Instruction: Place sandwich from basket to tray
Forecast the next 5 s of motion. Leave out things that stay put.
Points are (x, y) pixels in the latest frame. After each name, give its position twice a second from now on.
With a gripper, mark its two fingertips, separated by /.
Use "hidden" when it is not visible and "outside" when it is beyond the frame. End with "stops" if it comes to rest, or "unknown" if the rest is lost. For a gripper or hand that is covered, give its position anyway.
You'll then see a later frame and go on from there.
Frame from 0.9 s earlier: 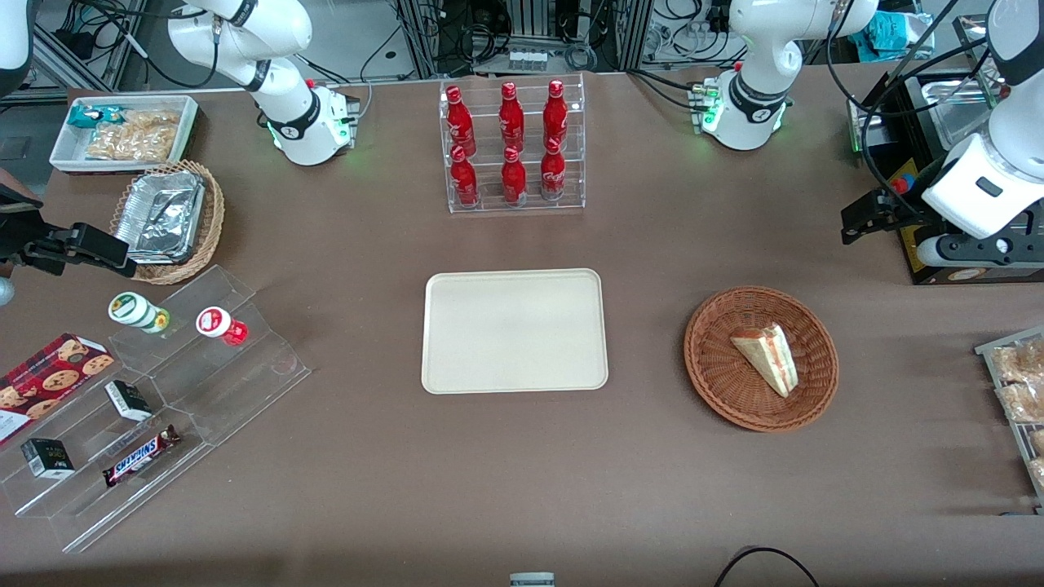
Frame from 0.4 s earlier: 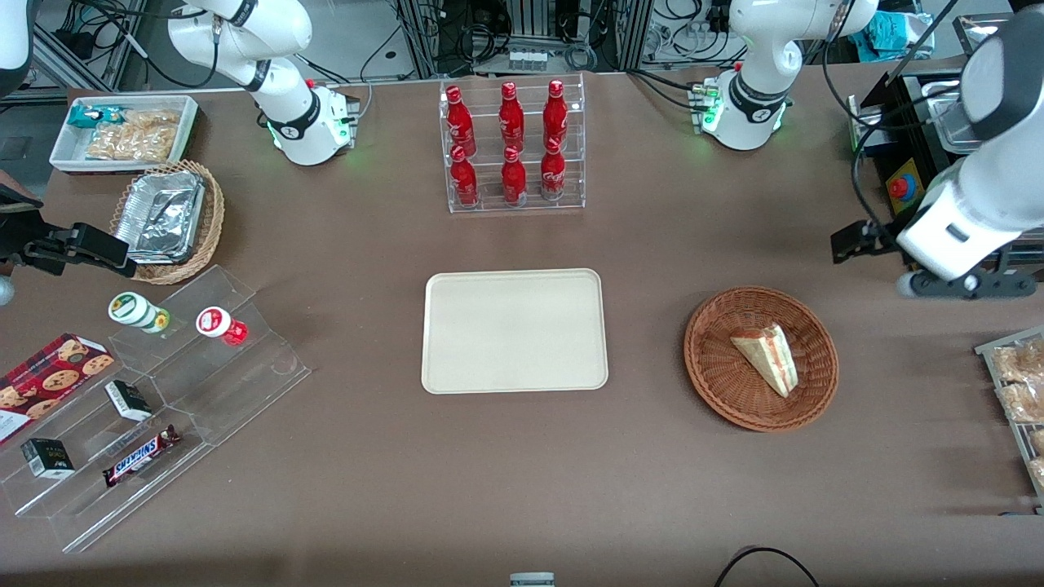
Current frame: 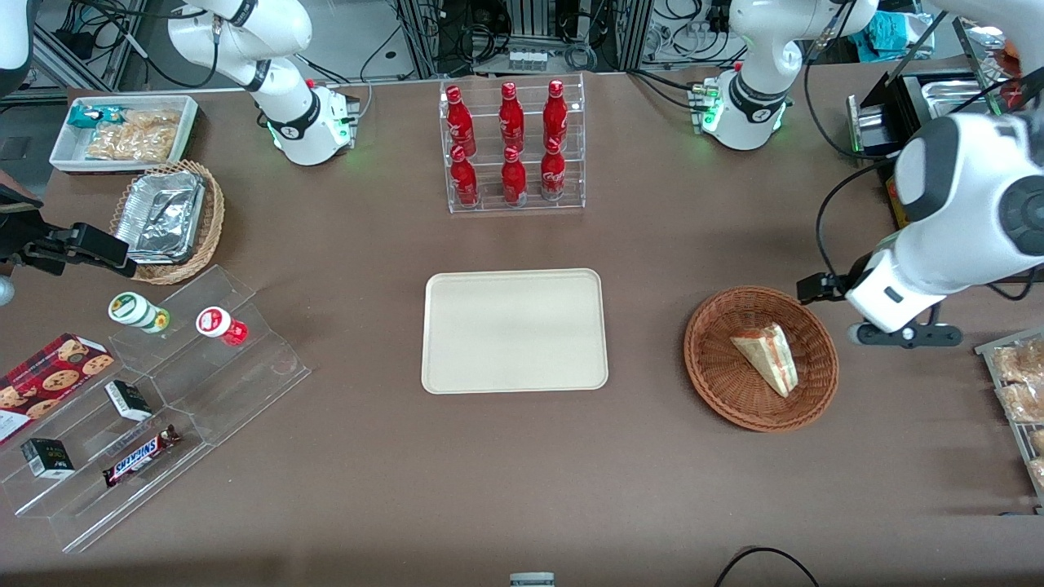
triangular sandwich: (768, 357) (768, 357) (768, 357) (768, 357) (775, 350) (728, 349) (633, 352) (557, 332) (525, 325) (519, 331) (517, 331)
gripper: (804, 300)/(860, 301) (780, 329)/(826, 316) (770, 344)/(803, 317) (758, 355)/(782, 325) (770, 343)/(777, 334) (731, 333)/(737, 330) (632, 329)/(639, 328) (556, 308)/(563, 307) (524, 304)/(530, 303) (516, 311)/(523, 310) (503, 311)/(534, 304)

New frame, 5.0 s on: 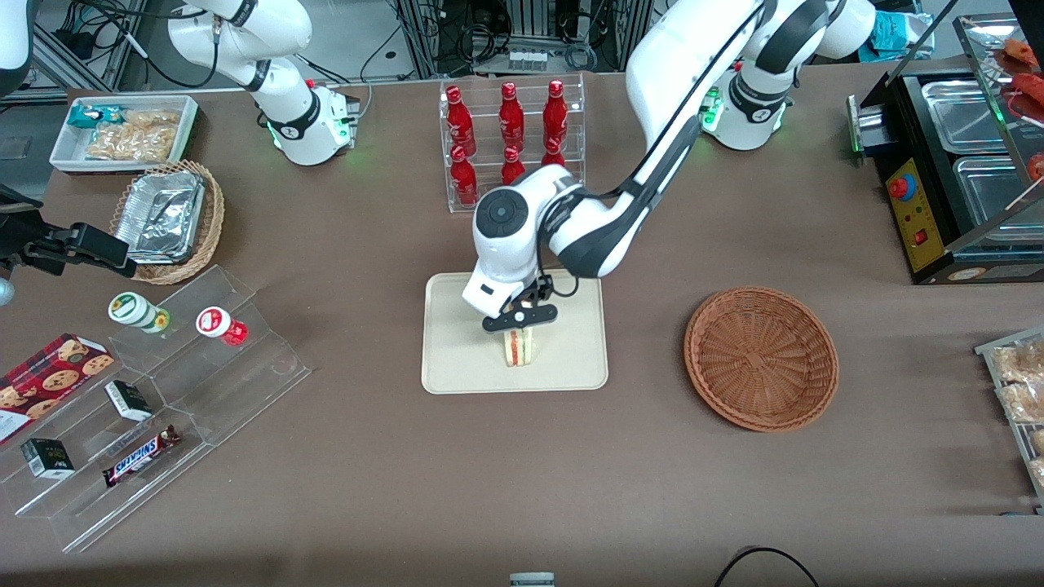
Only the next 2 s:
gripper: (502, 312)/(532, 305) (583, 308)/(631, 286) (668, 315)/(718, 296) (737, 288)/(792, 276) (806, 247)/(869, 249)

